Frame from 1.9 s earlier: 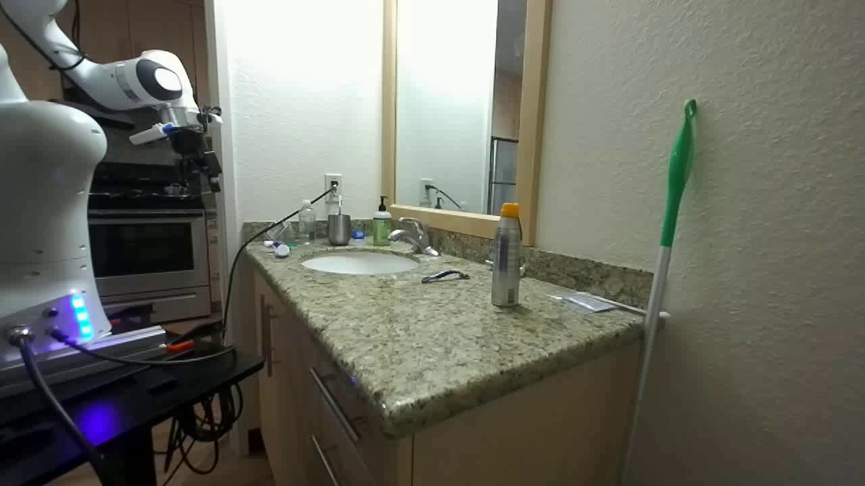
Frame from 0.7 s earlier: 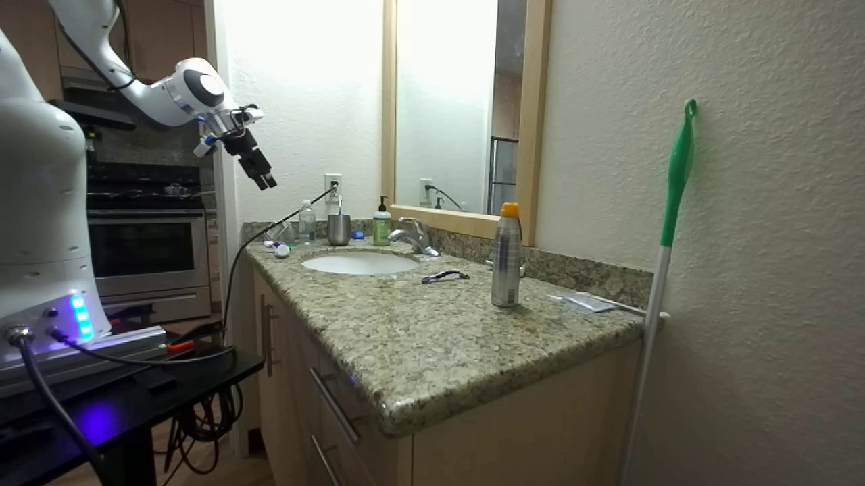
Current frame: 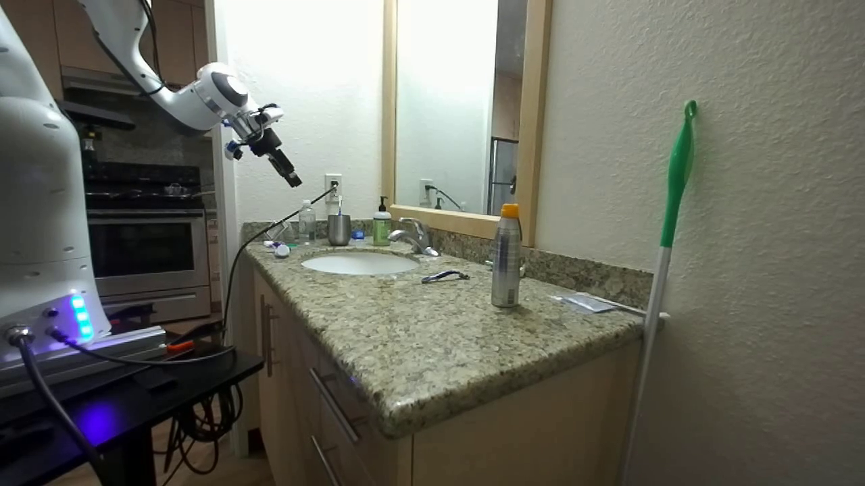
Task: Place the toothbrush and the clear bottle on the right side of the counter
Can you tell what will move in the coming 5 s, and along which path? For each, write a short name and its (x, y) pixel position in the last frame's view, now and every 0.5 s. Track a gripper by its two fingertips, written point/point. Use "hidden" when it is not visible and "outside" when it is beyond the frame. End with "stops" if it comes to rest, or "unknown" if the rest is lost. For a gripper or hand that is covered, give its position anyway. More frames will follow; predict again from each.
gripper: (300, 185)/(295, 186) (333, 190)/(334, 186) (326, 198)/(326, 191) (328, 194)/(326, 187) (337, 181)/(325, 173) (334, 185)/(320, 176) (337, 196)/(317, 193) (342, 196)/(322, 193) (342, 194)/(322, 193) (340, 205)/(320, 203) (346, 198)/(328, 196)

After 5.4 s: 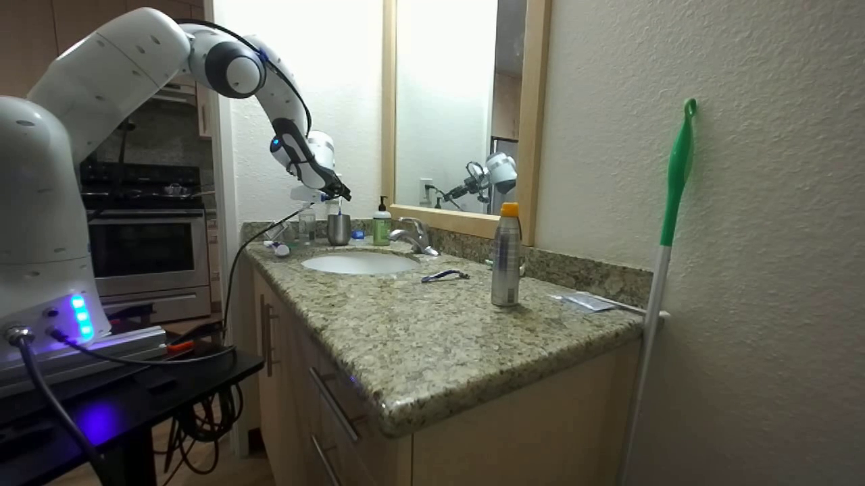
blue and white toothbrush: (339, 217) (339, 217) (335, 215) (354, 195) (374, 176) (383, 185) (379, 231) (380, 264) (388, 276) (393, 285) (393, 285)
gripper: (347, 200)/(331, 197) (346, 202)/(339, 200) (345, 197)/(342, 196) (355, 163)/(352, 163) (384, 133)/(382, 133) (397, 160)/(396, 159) (400, 215)/(401, 213) (397, 259)/(401, 256) (397, 284)/(404, 279) (404, 248)/(427, 231) (387, 168)/(402, 143)

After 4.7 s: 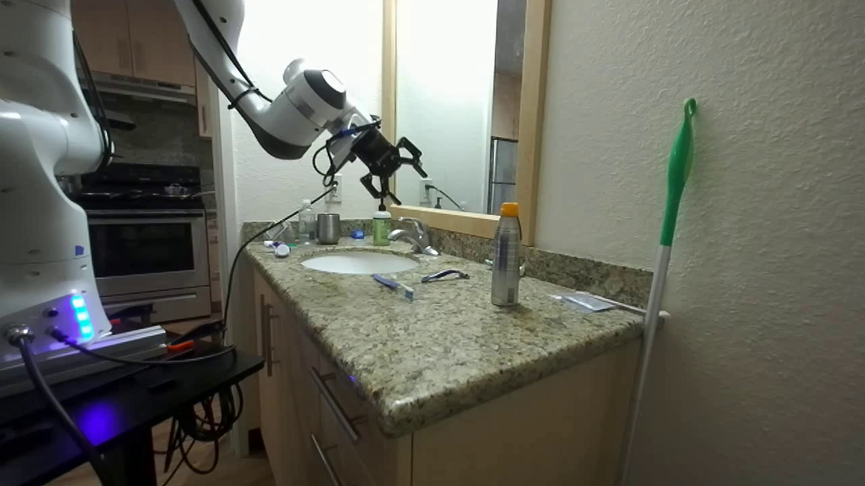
gripper: (400, 204)/(422, 179) (372, 154)/(382, 129) (356, 152)/(365, 128) (357, 151)/(367, 127) (330, 181)/(339, 160) (298, 186)/(308, 167) (294, 202)/(308, 184) (291, 211)/(307, 195) (298, 213)/(319, 201) (300, 212)/(323, 202) (298, 218)/(322, 211)

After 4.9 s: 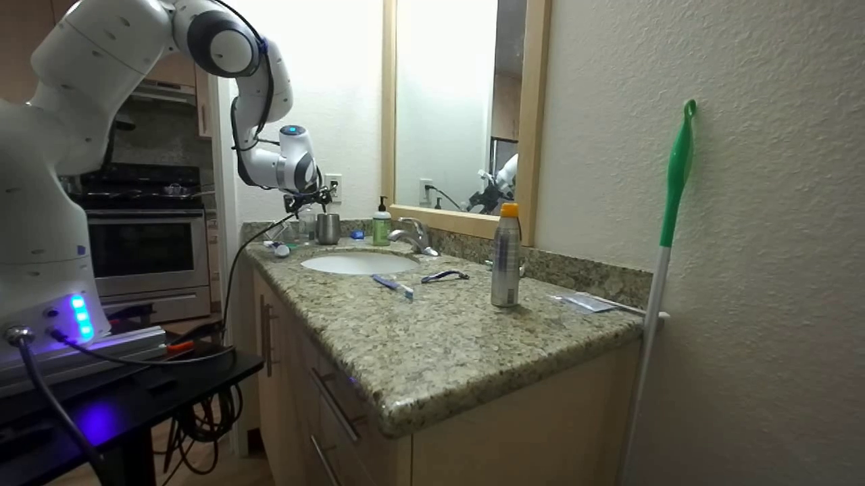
clear plastic bottle: (307, 223) (307, 223) (307, 223) (307, 223) (307, 223) (307, 223) (307, 223) (305, 223) (299, 221) (318, 204) (330, 193)
gripper: (299, 217)/(323, 210) (282, 220)/(306, 211) (283, 215)/(306, 206) (284, 210)/(307, 201) (297, 212)/(319, 203) (298, 212)/(320, 203) (299, 215)/(315, 209) (302, 215)/(316, 209) (290, 214)/(304, 207) (309, 194)/(323, 186) (337, 182)/(352, 175)

